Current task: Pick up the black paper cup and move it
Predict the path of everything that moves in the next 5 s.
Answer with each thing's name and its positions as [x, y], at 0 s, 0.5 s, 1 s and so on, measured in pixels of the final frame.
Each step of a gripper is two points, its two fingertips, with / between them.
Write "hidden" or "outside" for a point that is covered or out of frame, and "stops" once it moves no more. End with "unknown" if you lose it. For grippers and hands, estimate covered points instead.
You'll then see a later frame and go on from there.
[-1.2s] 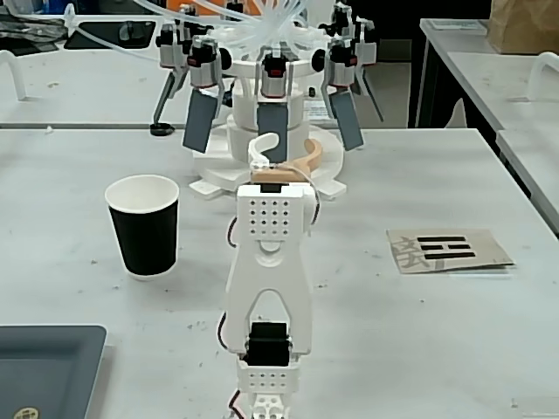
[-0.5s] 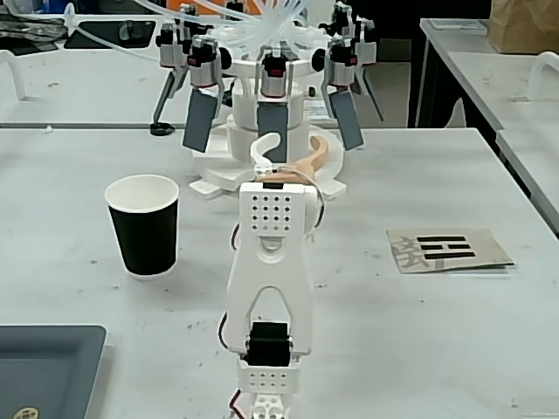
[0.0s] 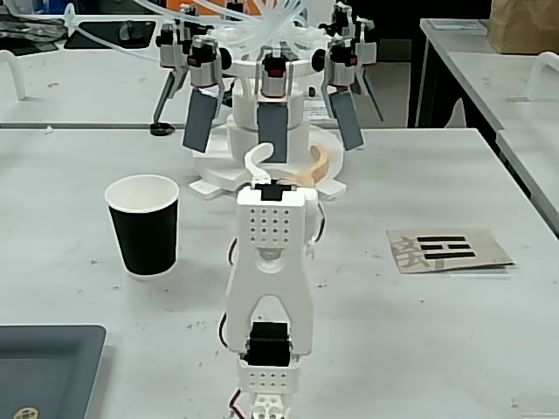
robot gripper: [270, 148]/[314, 150] [245, 159]/[309, 161] [221, 170]/[304, 172] [197, 181]/[299, 182] [148, 199]/[263, 182] [119, 205]/[236, 181] [100, 200]/[213, 174] [85, 203]/[194, 175] [77, 209]/[183, 182] [74, 213]/[179, 189] [82, 209]/[178, 188]

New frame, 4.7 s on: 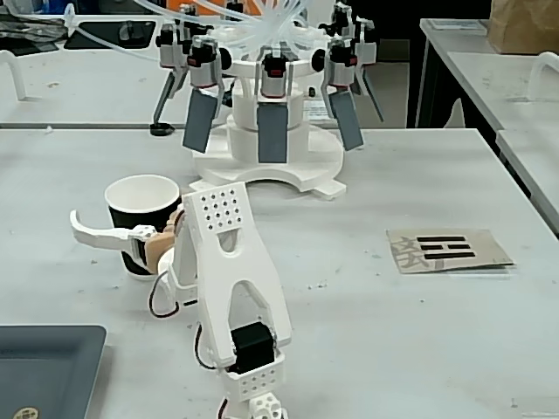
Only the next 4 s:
black paper cup: [144, 226] [146, 220] [148, 214] [150, 209] [163, 204] [187, 204] [213, 204] [253, 205] [270, 194]
robot gripper: [73, 215]/[177, 191] [87, 205]/[178, 186] [101, 196]/[179, 181] [114, 186]/[180, 176] [126, 180]/[194, 171] [149, 180]/[221, 172] [175, 178]/[250, 172] [216, 177]/[289, 176] [236, 168]/[305, 169]

